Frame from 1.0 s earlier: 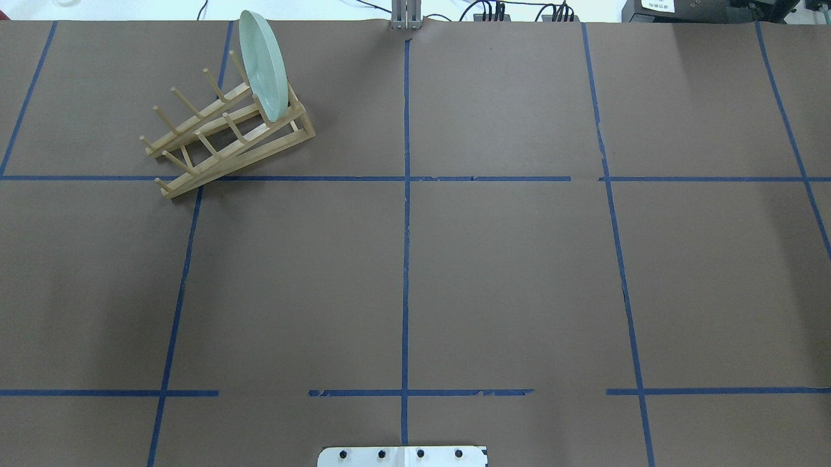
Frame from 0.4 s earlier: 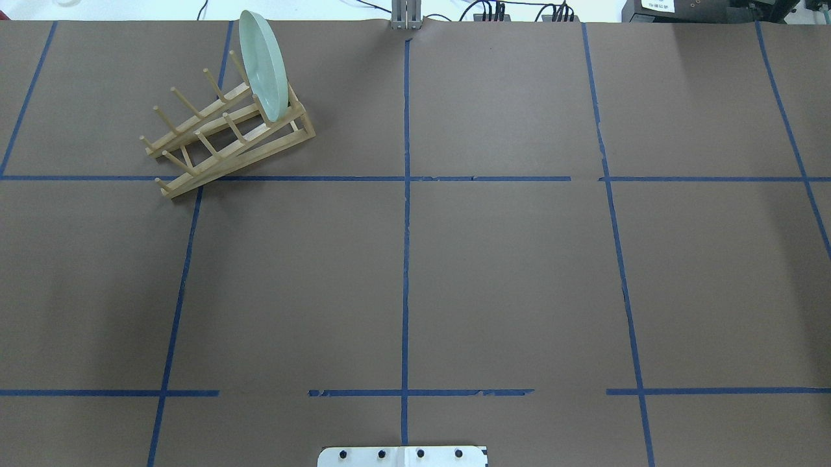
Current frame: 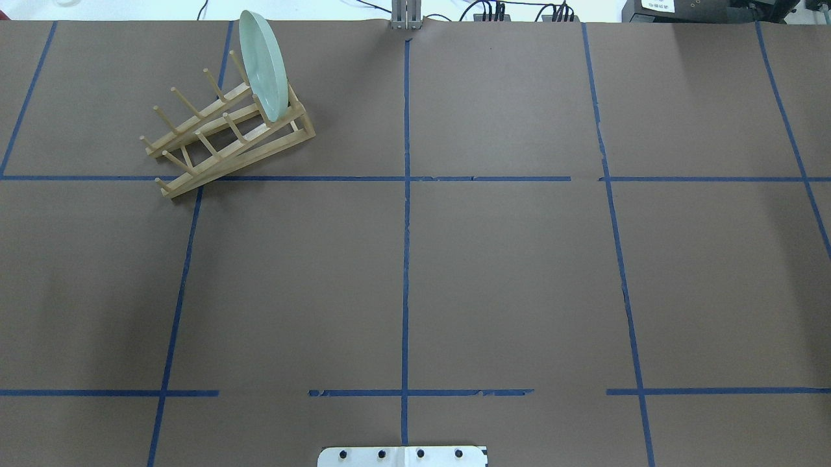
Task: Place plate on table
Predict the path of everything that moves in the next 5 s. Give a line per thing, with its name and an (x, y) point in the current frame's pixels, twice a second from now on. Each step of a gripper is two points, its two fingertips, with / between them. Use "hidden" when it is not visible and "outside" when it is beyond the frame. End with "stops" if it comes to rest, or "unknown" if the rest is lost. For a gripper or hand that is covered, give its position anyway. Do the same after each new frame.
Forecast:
light green plate: (264, 66) (264, 66) (264, 66) (264, 66) (264, 66) (264, 66) (264, 65) (267, 57) (273, 41) (273, 121) (274, 202)
robot's left gripper: outside outside (18, 107)/(50, 82) (169, 78)/(194, 35) (235, 59)/(249, 13) (250, 51)/(264, 17) (260, 41)/(269, 21) (268, 19)/(269, 18) outside (285, 25)/(285, 24) (300, 146)/(301, 145)

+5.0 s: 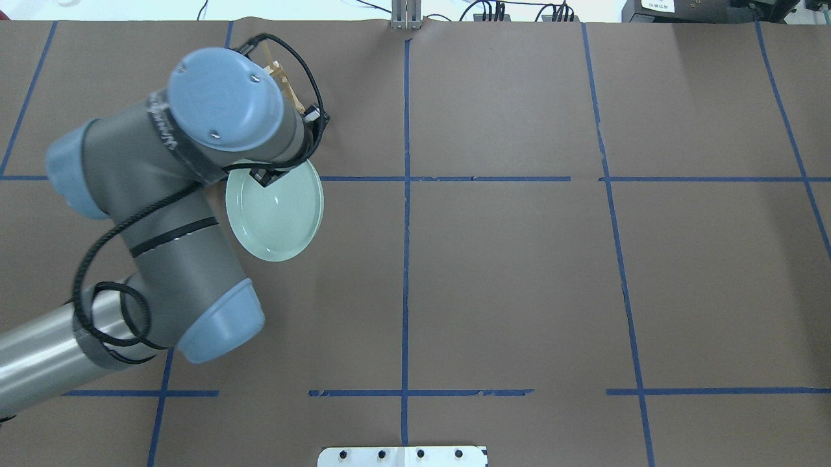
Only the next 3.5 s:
light green plate: (274, 209) (283, 236) (292, 263) (299, 283) stops
robot's left gripper: (302, 154)/(303, 153) (324, 214)/(325, 213) (329, 245)/(334, 240) (303, 193)/(346, 170) (161, 94)/(224, 87) outside outside outside

